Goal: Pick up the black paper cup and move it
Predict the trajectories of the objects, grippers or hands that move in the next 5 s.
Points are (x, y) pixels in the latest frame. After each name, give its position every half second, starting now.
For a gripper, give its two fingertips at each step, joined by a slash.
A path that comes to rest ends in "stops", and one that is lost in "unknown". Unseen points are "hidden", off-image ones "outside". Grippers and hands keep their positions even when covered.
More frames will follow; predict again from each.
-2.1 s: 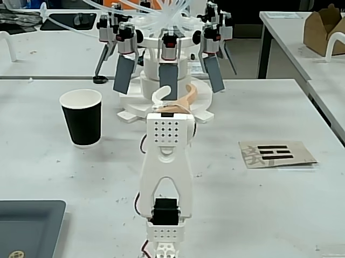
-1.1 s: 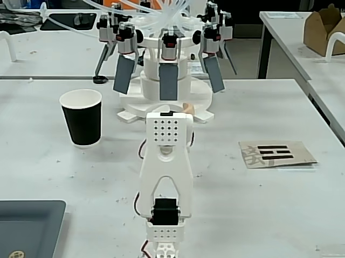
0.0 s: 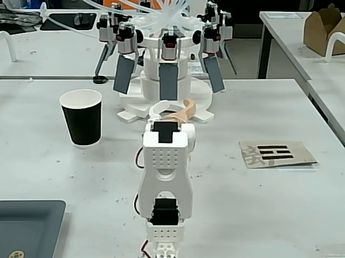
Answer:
white and tan gripper: (167, 102)/(185, 101) (139, 115)/(174, 105) (111, 128)/(163, 110) (87, 140)/(151, 114) (72, 143)/(142, 111) (66, 134)/(134, 102) (61, 127)/(127, 96) (57, 123)/(120, 94) (52, 120)/(114, 93) (47, 118)/(108, 92) (42, 117)/(102, 92)

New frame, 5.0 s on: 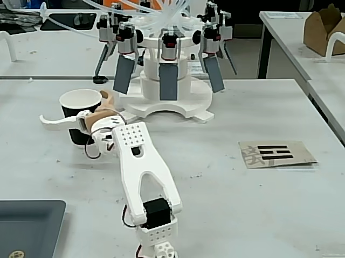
black paper cup: (82, 118) (82, 118) (82, 118) (82, 118) (87, 114) (90, 115) (95, 112) (105, 112) (116, 115) (131, 114) (149, 115)
white and tan gripper: (42, 117)/(102, 92) (39, 118)/(98, 95) (50, 110)/(98, 95) (61, 103)/(98, 95) (72, 99)/(98, 95) (76, 100)/(100, 95) (80, 95)/(106, 92) (90, 95)/(117, 92) (100, 99)/(128, 95) (116, 98)/(144, 94) (136, 99)/(163, 95)

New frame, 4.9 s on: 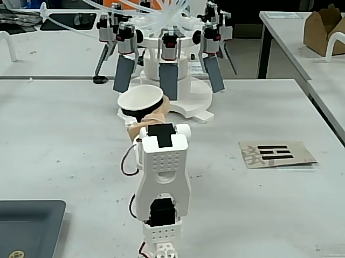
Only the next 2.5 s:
black paper cup: (144, 115) (164, 114) (170, 108) (171, 105) stops
white and tan gripper: (130, 99)/(158, 95) (152, 98)/(180, 95) (159, 93)/(185, 91) (161, 90)/(186, 87) stops

